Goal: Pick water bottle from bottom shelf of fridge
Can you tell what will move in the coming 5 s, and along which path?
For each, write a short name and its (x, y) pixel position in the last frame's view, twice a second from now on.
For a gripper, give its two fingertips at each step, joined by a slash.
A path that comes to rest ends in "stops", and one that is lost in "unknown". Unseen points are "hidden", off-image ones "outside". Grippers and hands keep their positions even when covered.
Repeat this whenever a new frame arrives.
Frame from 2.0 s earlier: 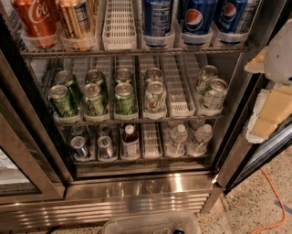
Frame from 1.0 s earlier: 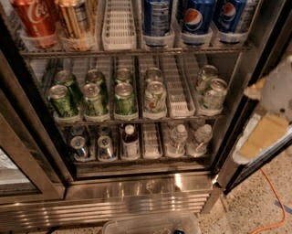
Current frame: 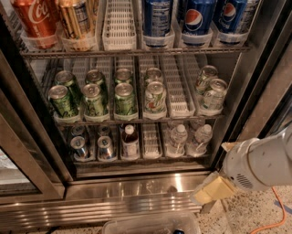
robot gripper: (192, 199)/(222, 145) (189, 200)/(219, 149) (185, 202)/(217, 153) (167, 223)/(207, 183) (157, 232)/(200, 207) (156, 229)/(201, 203) (156, 224)/(203, 199) (151, 217)/(198, 195) (147, 209)/(192, 192) (141, 208)/(188, 192) (152, 196)/(201, 187)

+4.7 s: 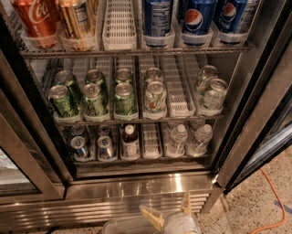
robot gripper: (140, 207)/(188, 192) (158, 190)/(208, 185) (174, 173)/(228, 178) (171, 172)/(225, 177) (168, 170)/(221, 175) (167, 168)/(217, 173) (168, 164)/(218, 170) (172, 160)/(215, 164) (180, 156)/(210, 159) (185, 152)/(209, 156) (188, 148)/(211, 153)

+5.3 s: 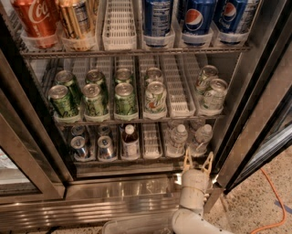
robot gripper: (188, 147)/(212, 152) (188, 145)/(211, 150) (187, 144)/(210, 149) (187, 142)/(210, 146) (187, 140)/(210, 144) (188, 139)/(210, 143) (188, 138)/(211, 142) (191, 137)/(210, 141) (192, 138)/(211, 143) stops

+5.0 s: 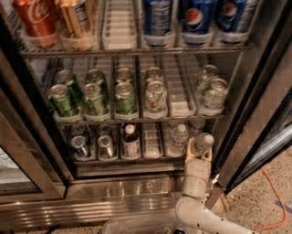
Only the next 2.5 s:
clear plastic water bottle: (201, 144) (201, 149) (203, 151) (206, 153) (209, 155) (213, 156)
clear plastic water bottle: (194, 128) (194, 129) (195, 133) (196, 138) (195, 142) (195, 141)
clear plastic water bottle: hidden hidden hidden (195, 124) (198, 127) (204, 129)
robot gripper: (191, 138)/(211, 144) (191, 142)/(211, 147) (191, 145)/(213, 150) (192, 147)/(215, 153) (193, 149)/(218, 154) (195, 152)/(222, 156)

